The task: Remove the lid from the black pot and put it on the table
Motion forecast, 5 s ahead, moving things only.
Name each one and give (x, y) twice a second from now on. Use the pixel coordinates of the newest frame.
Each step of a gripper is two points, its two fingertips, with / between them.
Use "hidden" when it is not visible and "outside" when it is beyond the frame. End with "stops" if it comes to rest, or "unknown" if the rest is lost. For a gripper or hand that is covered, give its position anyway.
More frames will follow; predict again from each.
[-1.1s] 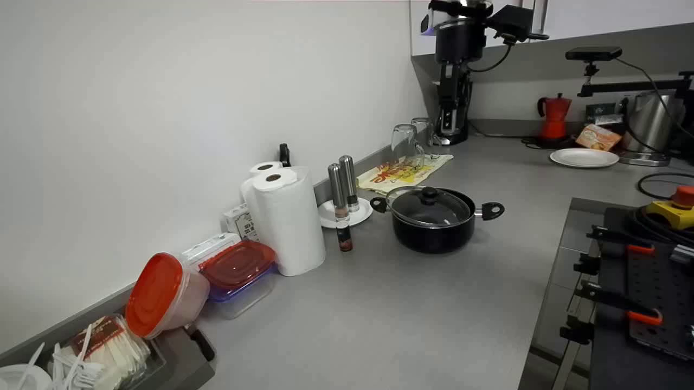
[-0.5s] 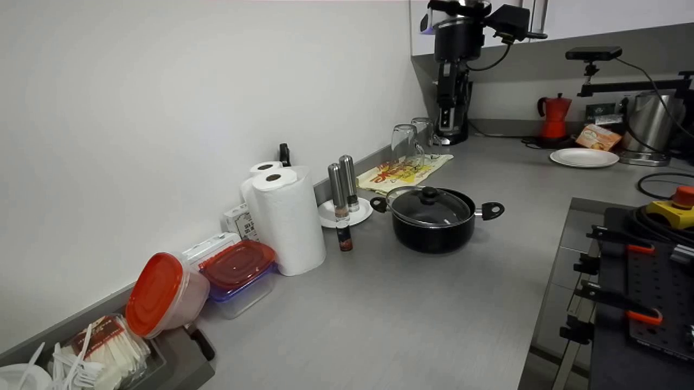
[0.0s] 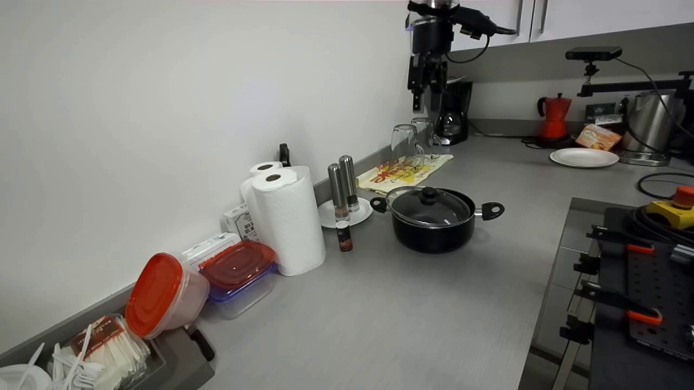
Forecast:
glass pot lid with black knob: (428, 207) (428, 207) (428, 207) (428, 207) (428, 207) (428, 207) (428, 207) (428, 206) (428, 206) (398, 205) (368, 204)
gripper: (434, 112)/(418, 115) (433, 140)/(416, 146) (439, 162)/(420, 170) (442, 175)/(420, 184) (443, 181)/(421, 189) (445, 184)/(422, 192) (443, 187)/(420, 195) (436, 191)/(424, 195) (434, 190)/(422, 194) (411, 164)/(398, 167) (374, 173)/(363, 180)

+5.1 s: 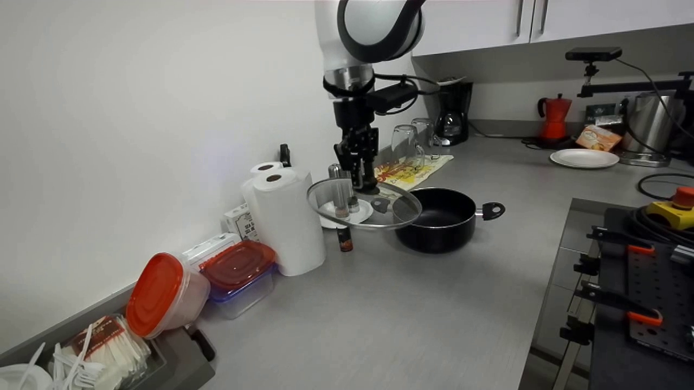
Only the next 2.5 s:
glass pot lid with black knob: (364, 204) (341, 281) (340, 327) stops
gripper: (369, 179)/(358, 187) (336, 249)/(330, 267) (341, 299)/(337, 319) (337, 304)/(333, 323) stops

